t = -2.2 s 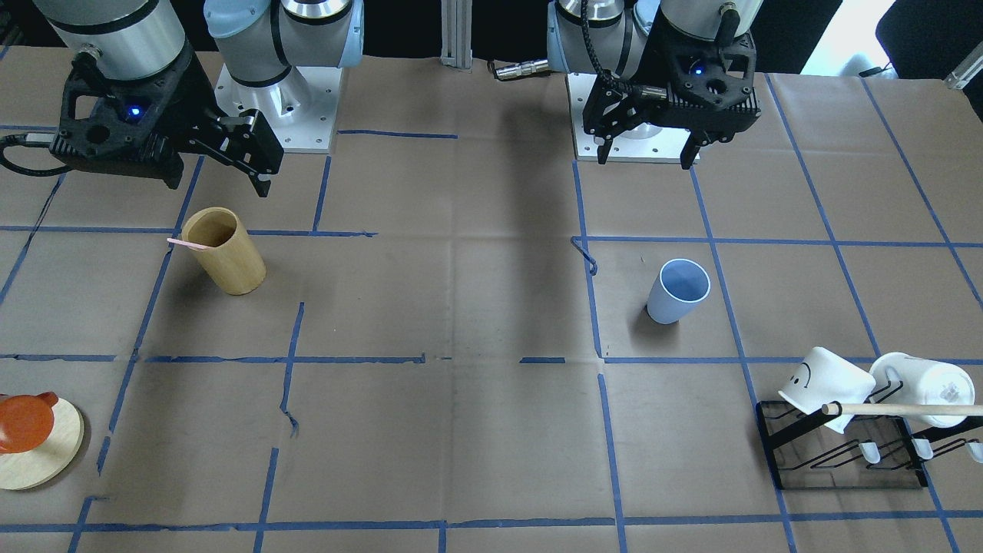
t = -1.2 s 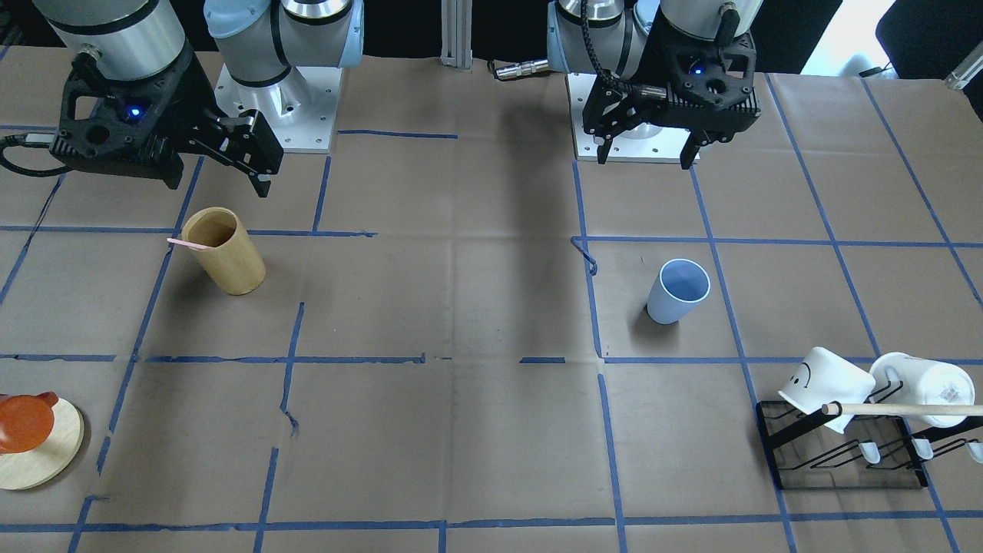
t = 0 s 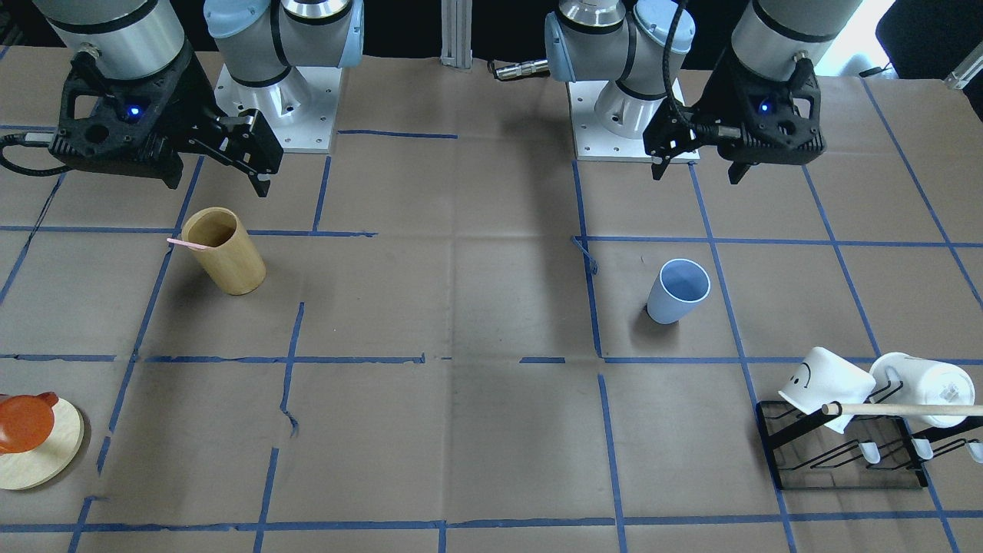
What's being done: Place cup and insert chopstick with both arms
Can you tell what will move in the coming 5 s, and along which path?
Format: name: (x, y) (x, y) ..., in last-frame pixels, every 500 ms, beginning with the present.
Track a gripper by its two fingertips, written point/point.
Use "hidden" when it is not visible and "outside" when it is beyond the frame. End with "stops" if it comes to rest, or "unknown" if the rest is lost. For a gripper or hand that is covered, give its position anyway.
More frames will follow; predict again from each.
light blue cup: (677, 290) (677, 290) (677, 290) (677, 290) (674, 292) (659, 297) (645, 302) (582, 316) (510, 333) (466, 342) (459, 341)
pink chopstick: (198, 247) (198, 247) (198, 247) (198, 247) (198, 247) (198, 247) (198, 247) (185, 241) (169, 234) (176, 229) (213, 224)
robot's left gripper: (729, 189)/(663, 186) (720, 225)/(660, 222) (705, 250)/(649, 246) (699, 268)/(644, 264) (688, 282)/(637, 279) (665, 283)/(652, 283) (641, 288)/(638, 288) (530, 304)/(528, 304) (457, 327)/(454, 328) (440, 330)/(437, 331) (459, 319)/(421, 326)
robot's right gripper: (261, 193)/(179, 184) (223, 203)/(139, 196) (167, 213)/(84, 209) (175, 230)/(99, 227) (196, 240)/(128, 237) (208, 239)/(143, 236) (189, 243)/(168, 242) (153, 238)/(148, 238) (108, 213)/(103, 213) (145, 202)/(140, 202) (191, 200)/(186, 199)

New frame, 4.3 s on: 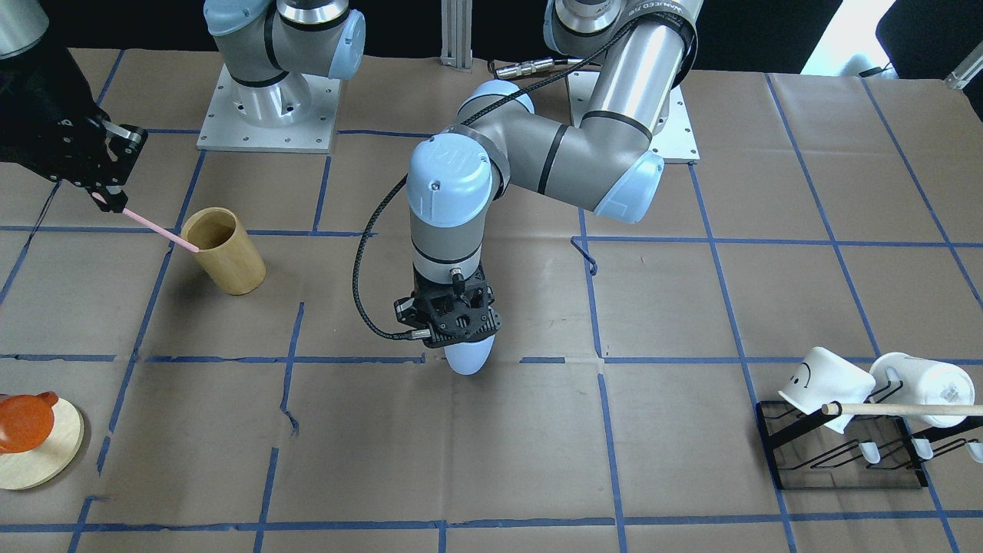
pink chopstick: (160, 230) (197, 226) (234, 221) (245, 220) (300, 239) (359, 260) (418, 281) (441, 299) (445, 315) hidden hidden
robot's left gripper: (444, 331)/(442, 331) (449, 328)/(427, 332) (496, 287)/(433, 296) (604, 217)/(533, 213) (664, 187)/(588, 178) (699, 181)/(624, 171) (708, 171)/(632, 165) stops
robot's right gripper: (123, 206)/(117, 206) (175, 201)/(170, 200) (203, 198)/(198, 198) (213, 198)/(208, 197) (242, 201)/(237, 200) (321, 237)/(315, 236) (402, 260)/(396, 259) (441, 283)/(436, 282) (440, 308)/(436, 307) (441, 320)/(436, 319) (445, 327)/(399, 319)

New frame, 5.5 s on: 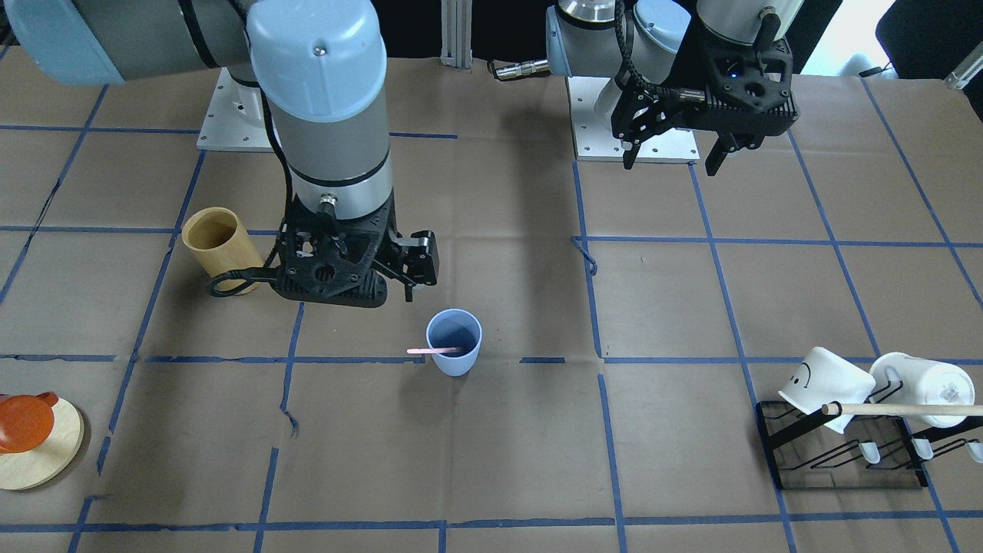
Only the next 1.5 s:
robot's right gripper: (408, 300)/(331, 291) (316, 236)/(236, 230) (270, 200)/(192, 193) (269, 197)/(190, 190)

